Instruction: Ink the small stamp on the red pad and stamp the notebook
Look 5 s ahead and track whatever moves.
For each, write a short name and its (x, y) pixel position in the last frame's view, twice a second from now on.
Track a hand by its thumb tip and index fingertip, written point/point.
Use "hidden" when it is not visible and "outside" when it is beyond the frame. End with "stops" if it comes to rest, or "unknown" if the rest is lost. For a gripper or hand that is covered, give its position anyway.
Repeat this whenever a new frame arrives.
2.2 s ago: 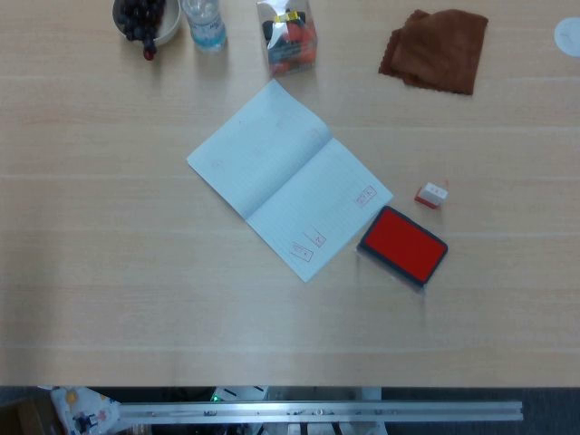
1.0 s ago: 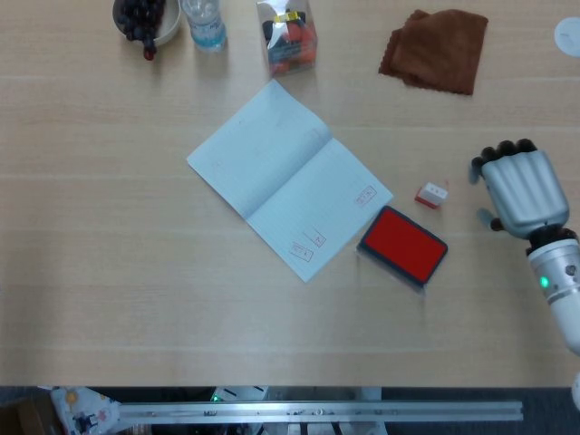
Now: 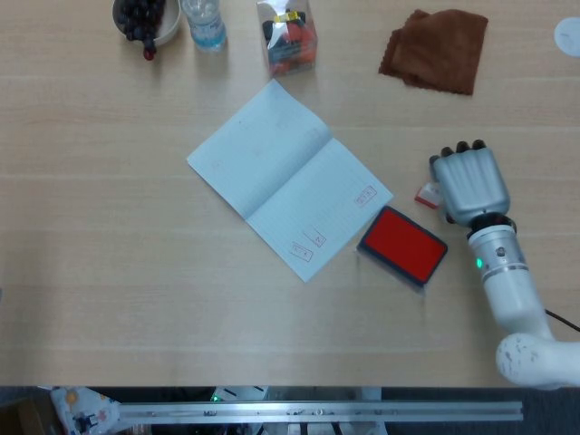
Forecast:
small white and red stamp: (431, 195) (432, 193) (433, 190) (430, 189) (422, 193) (405, 209) (404, 227) (396, 236) (396, 237) (396, 237) (378, 225)
five-fingered robot hand: (442, 207)/(435, 179) (440, 198)/(434, 175) (439, 197)/(433, 177) (435, 196)/(429, 177) (427, 200)/(419, 181) (409, 214)/(396, 196) (409, 232)/(391, 212) (402, 239)/(384, 221) (401, 241)/(384, 222) (401, 241)/(384, 223) (385, 229)/(368, 210)

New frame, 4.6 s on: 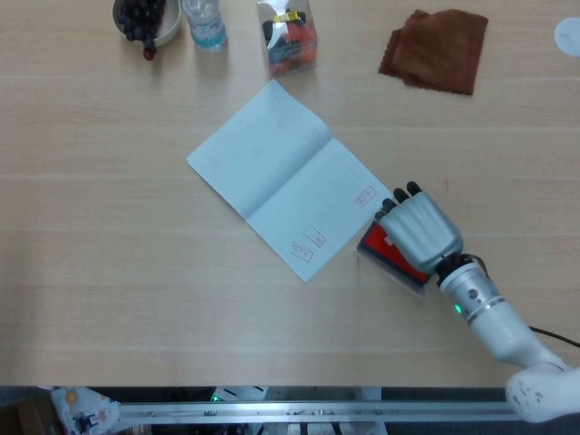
small white and red stamp: (396, 237) (374, 221) (354, 210) (347, 219) (348, 220) (349, 218) (349, 217) (386, 196) (423, 181) (428, 181) (430, 183)
five-fingered robot hand: (401, 241)/(384, 223) (380, 225)/(364, 206) (362, 215)/(346, 195) (354, 222)/(336, 203) (354, 223)/(335, 204) (355, 221)/(337, 202) (356, 220)/(337, 201) (393, 200)/(377, 180) (430, 185)/(416, 165) (435, 186)/(422, 165) (436, 188)/(423, 166)

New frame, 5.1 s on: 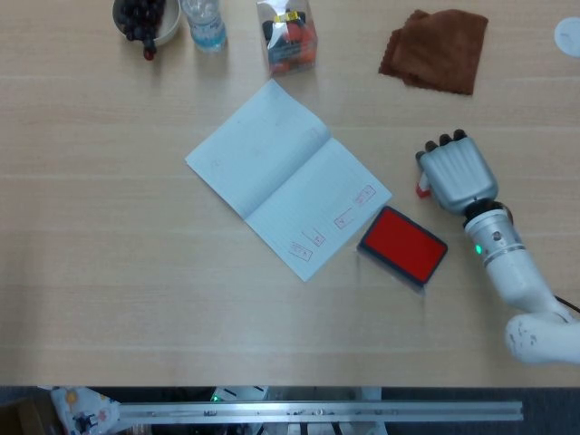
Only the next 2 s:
five-fingered robot hand: (436, 188)/(423, 167) (449, 187)/(433, 160) (490, 168)/(477, 139) outside outside

